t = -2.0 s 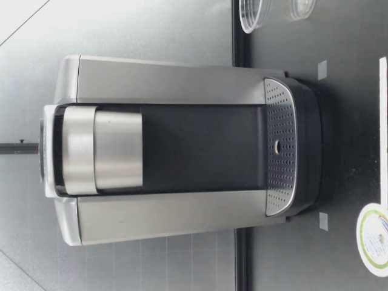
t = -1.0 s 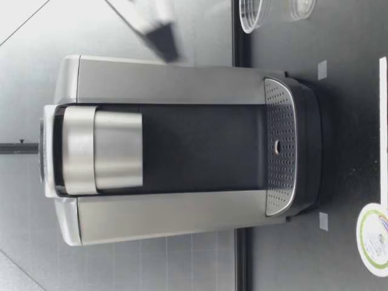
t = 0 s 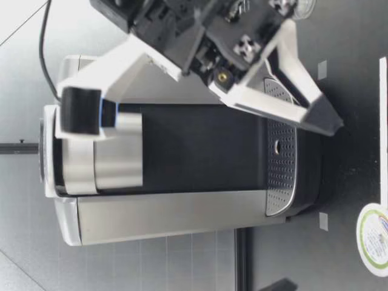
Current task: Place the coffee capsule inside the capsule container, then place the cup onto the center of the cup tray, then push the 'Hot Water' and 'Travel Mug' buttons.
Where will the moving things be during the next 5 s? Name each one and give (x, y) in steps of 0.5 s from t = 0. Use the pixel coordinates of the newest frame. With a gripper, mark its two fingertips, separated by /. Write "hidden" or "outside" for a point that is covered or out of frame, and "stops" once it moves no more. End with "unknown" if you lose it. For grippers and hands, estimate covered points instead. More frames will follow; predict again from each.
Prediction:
white coffee capsule: (386, 238) (386, 238) (387, 235) (387, 235) (387, 239) (387, 241) (383, 242) (355, 232) (296, 223) (237, 223) (227, 223)
left gripper: (293, 283)/(303, 290) (340, 267)/(360, 290) (371, 247)/(387, 290) (365, 238)/(387, 279) (369, 223)/(387, 262) (371, 220)/(387, 257) (366, 223)/(387, 255) (334, 218)/(366, 243) (267, 214)/(308, 229) (207, 216)/(242, 227) (196, 218)/(230, 227)
right gripper: (340, 129)/(334, 130) (371, 162)/(365, 163) (383, 176)/(377, 177) (387, 191)/(381, 192) (387, 199)/(382, 201) (387, 202)/(384, 203) (386, 204)/(380, 206) (337, 179)/(334, 180) (214, 145)/(211, 145) (98, 133)/(100, 130) (53, 134)/(56, 131)

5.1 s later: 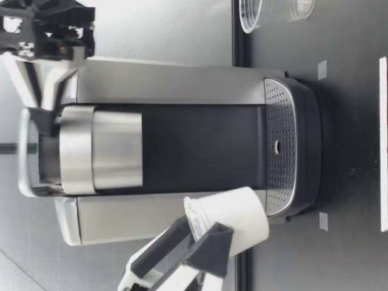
white coffee capsule: (227, 223) (229, 222) (218, 214) (65, 165) hidden hidden (21, 169) (29, 165) (45, 156) (50, 151) (57, 150)
silver coffee machine lid: (62, 150) (41, 150) (23, 150) (17, 150) stops
left gripper: (196, 218)/(230, 227) (198, 218)/(232, 226) (186, 210)/(219, 219) (41, 175)/(62, 168) outside outside (0, 166)/(34, 178) (8, 156)/(50, 169) (23, 144)/(66, 159) (27, 137)/(68, 152) outside
right gripper: (47, 135)/(50, 132) (0, 120)/(0, 116) (0, 126)/(0, 122) (0, 122)/(0, 119) outside outside outside outside outside outside outside

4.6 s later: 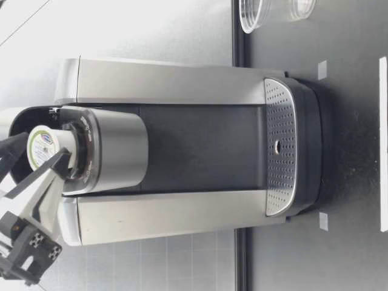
white coffee capsule: (52, 150) (58, 150) (64, 150) (69, 150) (69, 150) (76, 150) (87, 150) hidden hidden hidden hidden
silver coffee machine lid: (17, 150) (17, 150) (17, 150) (17, 150) (17, 150) (27, 150) (45, 150) (59, 150) (67, 150) stops
left gripper: (28, 136)/(69, 151) outside outside outside outside outside outside outside (1, 273)/(13, 270) (8, 273)/(21, 270) (15, 274)/(29, 271)
right gripper: outside outside outside outside (0, 124)/(0, 120) (0, 129)/(0, 125) (0, 123)/(0, 120) (14, 125)/(16, 122) (35, 104)/(38, 102) (44, 68)/(47, 65) outside

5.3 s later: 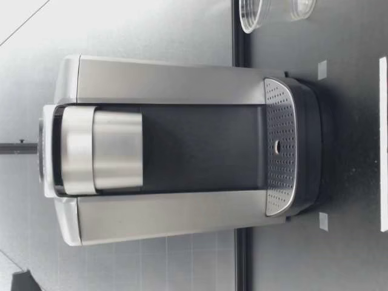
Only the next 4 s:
clear plastic cup: (275, 2) (275, 2) (275, 3) (263, 29) (231, 86) (232, 129) (238, 141) (244, 141) (249, 139)
left gripper: (15, 273)/(28, 270) (15, 273)/(28, 270) (15, 273)/(28, 270) (16, 274)/(29, 271) (17, 274)/(30, 271) (18, 278)/(32, 275) (20, 278)/(33, 275) stops
right gripper: outside outside outside outside (201, 61)/(204, 58) (209, 97)/(214, 93) (215, 110)/(220, 106) (215, 110)/(225, 99) (213, 109)/(228, 92)

